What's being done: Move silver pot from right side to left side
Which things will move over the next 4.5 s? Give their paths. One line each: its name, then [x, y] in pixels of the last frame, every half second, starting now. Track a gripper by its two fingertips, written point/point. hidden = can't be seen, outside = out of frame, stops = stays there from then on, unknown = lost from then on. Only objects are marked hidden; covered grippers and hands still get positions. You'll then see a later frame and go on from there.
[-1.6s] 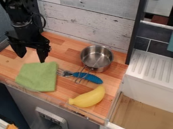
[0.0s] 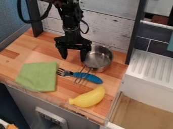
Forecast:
silver pot: [97, 59] [96, 59] [95, 60] [85, 55] [68, 46] [51, 40] [33, 45] [19, 49] stops
black robot gripper: [65, 59]/[82, 61] [70, 61]/[82, 62] [75, 63]/[82, 63] [68, 59]/[72, 58] [51, 51]/[56, 51] [34, 45]/[39, 45] [17, 50]/[21, 49] [3, 54]/[7, 53] [2, 55]/[8, 54] [0, 53]/[13, 51]

